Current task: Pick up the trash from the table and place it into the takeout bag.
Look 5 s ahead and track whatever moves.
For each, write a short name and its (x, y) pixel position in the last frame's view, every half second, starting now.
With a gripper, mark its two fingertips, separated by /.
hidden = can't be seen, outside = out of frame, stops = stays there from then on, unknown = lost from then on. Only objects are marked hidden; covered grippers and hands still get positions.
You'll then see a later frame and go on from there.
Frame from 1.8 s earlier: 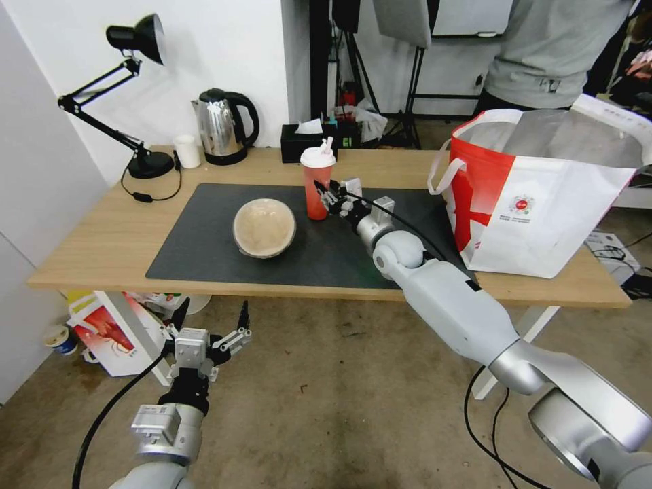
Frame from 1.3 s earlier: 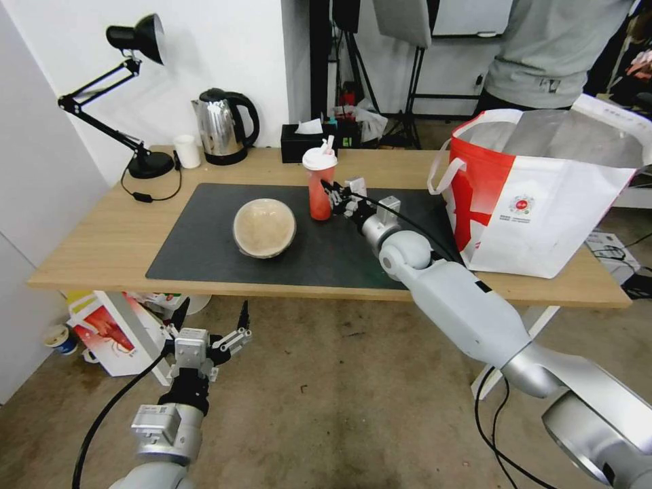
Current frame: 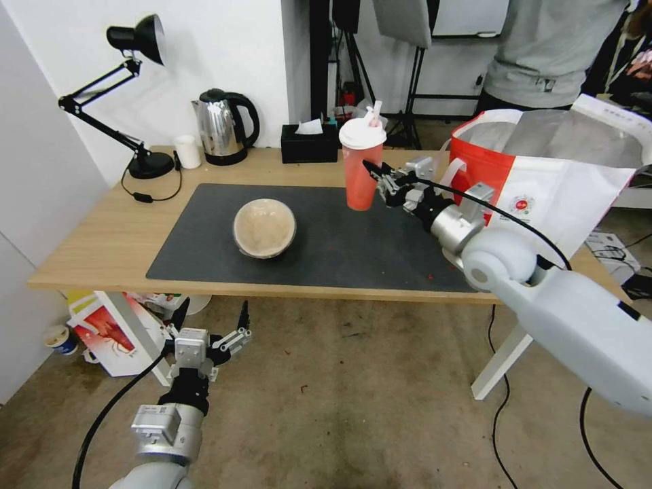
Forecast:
red drink cup with white lid: (362, 163) (386, 155) (429, 138) (480, 93) (509, 73) (532, 58) (544, 52) (548, 53) (545, 65) (520, 125) hidden
robot's right gripper: (366, 162)/(364, 163) (392, 155)/(390, 156) (435, 138)/(433, 139) (487, 97)/(485, 98) (552, 46)/(549, 47) (561, 45)/(559, 45) (539, 58)/(537, 58) (556, 54)/(553, 54) (551, 65)/(549, 65) (561, 66)/(538, 71) (577, 72)/(527, 80)

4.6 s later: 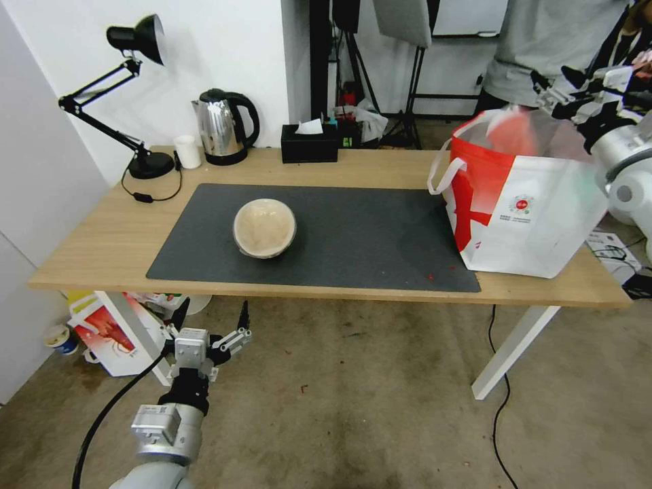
robot's right gripper: (562, 68)/(535, 73) (579, 71)/(527, 80) (577, 50)/(521, 61) (600, 21)/(535, 35) (603, 53)/(528, 66) (642, 105)/(561, 103) (614, 175)/(539, 167) (585, 200)/(507, 197) (545, 225)/(471, 224) (528, 253)/(455, 253) (522, 277)/(450, 274)

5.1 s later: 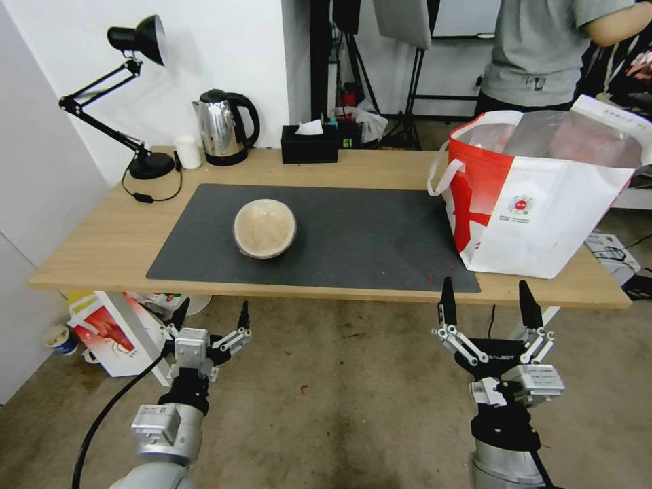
robot's left gripper: (191, 301)/(245, 303) (191, 301)/(245, 303) (191, 301)/(245, 303) (191, 301)/(245, 303) (191, 301)/(245, 303) (191, 301)/(245, 303) (191, 301)/(245, 303) (182, 293)/(239, 296) (117, 258)/(190, 258) (37, 232)/(139, 231) (42, 230)/(143, 229)
robot's right gripper: (521, 281)/(448, 278) (516, 294)/(444, 292) (512, 301)/(441, 299) stops

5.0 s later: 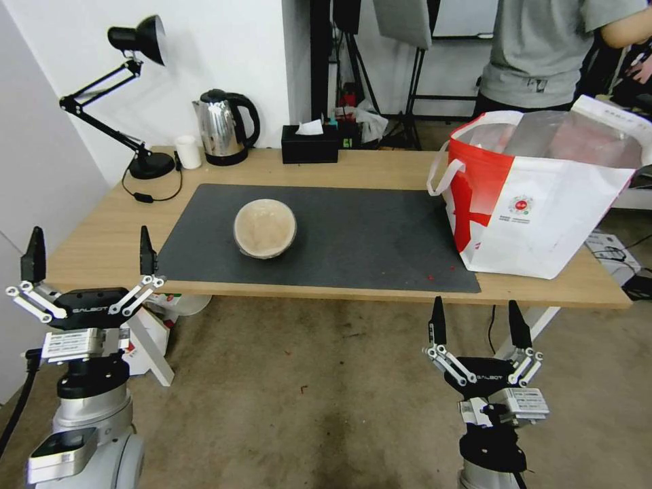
robot's left gripper: (42, 230)/(143, 229) (75, 212)/(167, 221) (93, 180)/(176, 205) (76, 150)/(156, 192) (115, 165)/(176, 211) (144, 186)/(189, 232) (164, 182)/(199, 229) (166, 182)/(200, 230) (174, 187)/(204, 236) (184, 195)/(208, 244) (198, 197)/(217, 244)

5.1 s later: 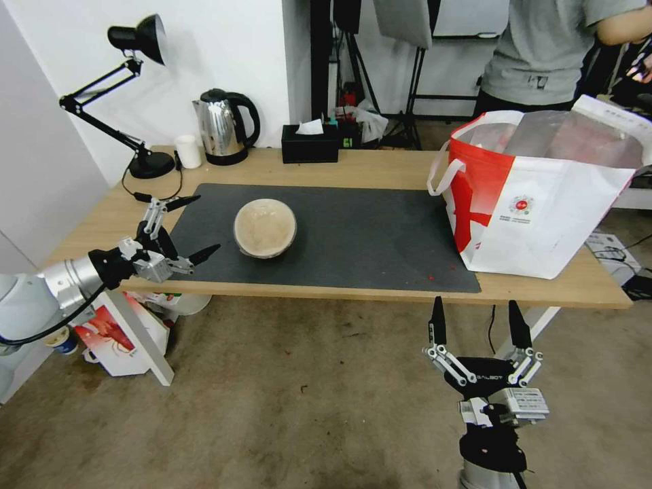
robot's left gripper: (198, 197)/(217, 244) (197, 200)/(215, 246) (202, 203)/(220, 250) (204, 205)/(221, 250) (211, 210)/(226, 254) (231, 214)/(241, 257) (236, 212)/(245, 254) (238, 213)/(247, 254) (242, 209)/(250, 250) (246, 205)/(255, 247) (248, 199)/(259, 243)

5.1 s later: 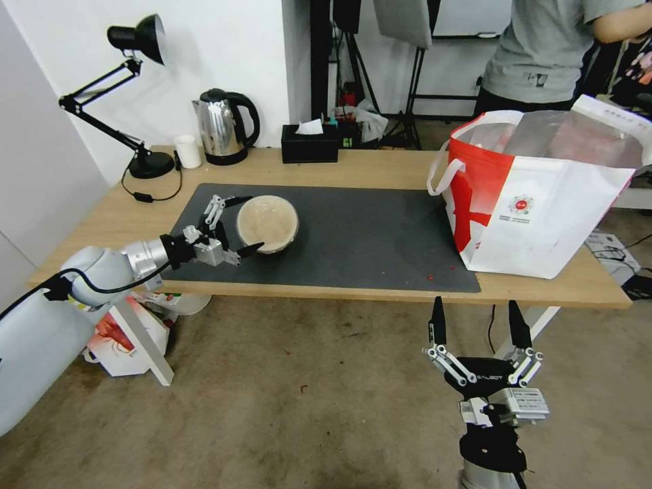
beige round bowl: (268, 224) (268, 224) (268, 224) (268, 224) (268, 224) (268, 224) (268, 224) (264, 221) (259, 214) (264, 191) (267, 165)
robot's left gripper: (250, 198)/(262, 243) (226, 194)/(240, 238) (230, 200)/(242, 243) (238, 210)/(249, 253) (247, 218)/(256, 259) (252, 215)/(259, 255) (259, 228)/(262, 254) (263, 241)/(263, 245) (262, 242)/(262, 243) (269, 219)/(269, 220) (266, 170)/(267, 171)

